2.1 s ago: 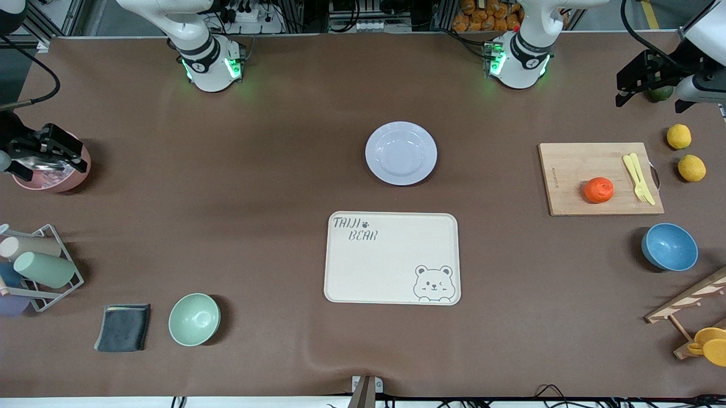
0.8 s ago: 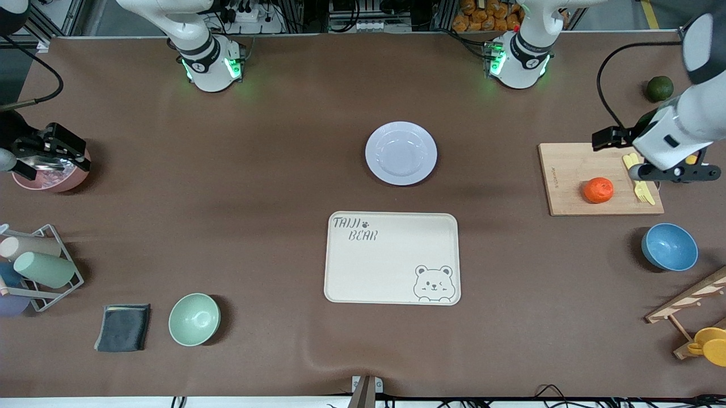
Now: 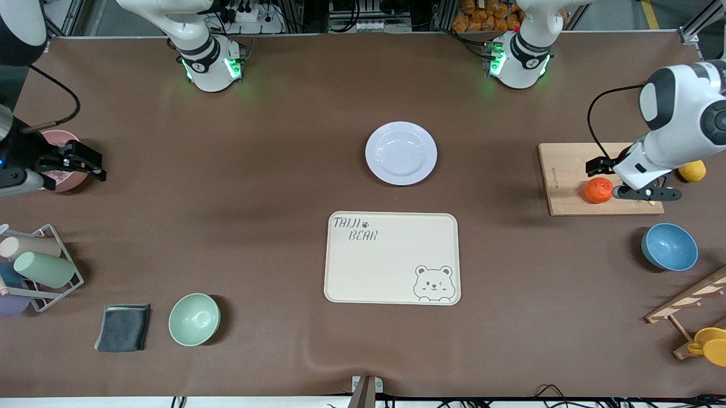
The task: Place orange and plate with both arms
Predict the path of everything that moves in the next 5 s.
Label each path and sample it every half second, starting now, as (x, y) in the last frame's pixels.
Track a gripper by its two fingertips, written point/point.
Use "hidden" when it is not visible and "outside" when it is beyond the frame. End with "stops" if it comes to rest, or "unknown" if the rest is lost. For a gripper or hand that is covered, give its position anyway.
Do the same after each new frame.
orange: (599, 190) (599, 190) (598, 190) hidden hidden hidden hidden hidden hidden (399, 154) (399, 154)
robot's left gripper: (589, 177)/(624, 178) (589, 184)/(623, 189) (583, 188)/(614, 194) (582, 190)/(607, 197) (592, 194)/(618, 202) (545, 179)/(573, 185) (439, 165)/(465, 165) (394, 160)/(416, 158) (386, 157)/(409, 155) (404, 185)/(437, 180) (475, 207)/(514, 205)
robot's right gripper: (55, 185)/(102, 177) (84, 193)/(126, 184) (119, 197)/(156, 188) (143, 203)/(176, 194) (161, 202)/(191, 194) (211, 201)/(235, 196) (242, 193)/(260, 192) (263, 186)/(275, 184) (288, 180)/(298, 176) (310, 176)/(318, 171) (331, 166)/(340, 161)

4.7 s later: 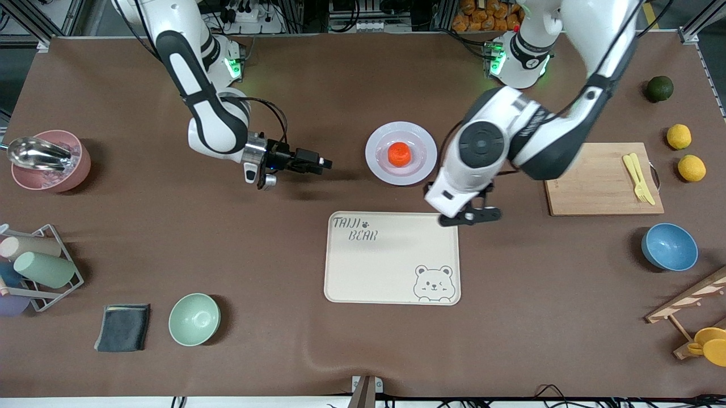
orange: (399, 154) (399, 154) (399, 154) (401, 154) (403, 153) (411, 158) (420, 163) (426, 177) (420, 215) (411, 244) (404, 263)
white plate: (400, 153) (400, 153) (400, 153) (402, 153) (404, 152) (407, 152) (414, 154) (420, 167) (416, 204) (408, 233) (402, 252)
robot's left gripper: (435, 198)/(471, 194) (514, 208)/(555, 209) (587, 163)/(634, 163) (606, 141)/(655, 142) stops
robot's right gripper: (322, 171)/(331, 165) (342, 162)/(351, 157) (356, 159)/(363, 155) (364, 158)/(371, 155) (371, 156)/(375, 154) (377, 154)/(377, 154) (384, 154)/(384, 154) (389, 160)/(390, 160) (383, 201)/(383, 201) (375, 234)/(375, 234) (369, 242)/(369, 243)

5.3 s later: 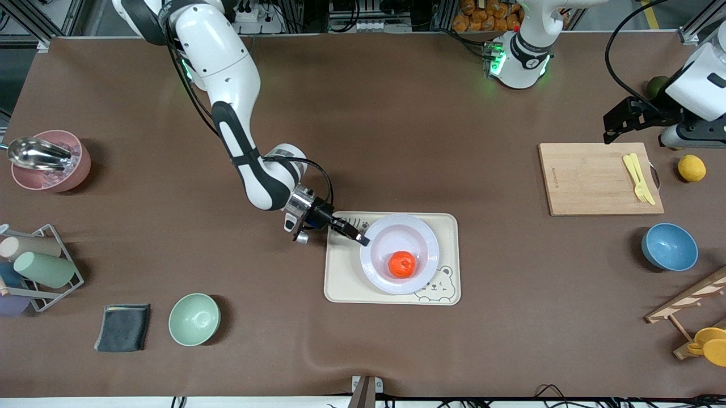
robot's right gripper: (368, 243)/(368, 243) (367, 245)/(370, 245) (356, 250)/(361, 251) (345, 256)/(353, 258) (317, 265)/(327, 267) (265, 271)/(278, 273) (193, 266)/(214, 266) (130, 253)/(156, 250) (63, 215)/(99, 208) (18, 166)/(60, 160) (12, 161)/(59, 155)

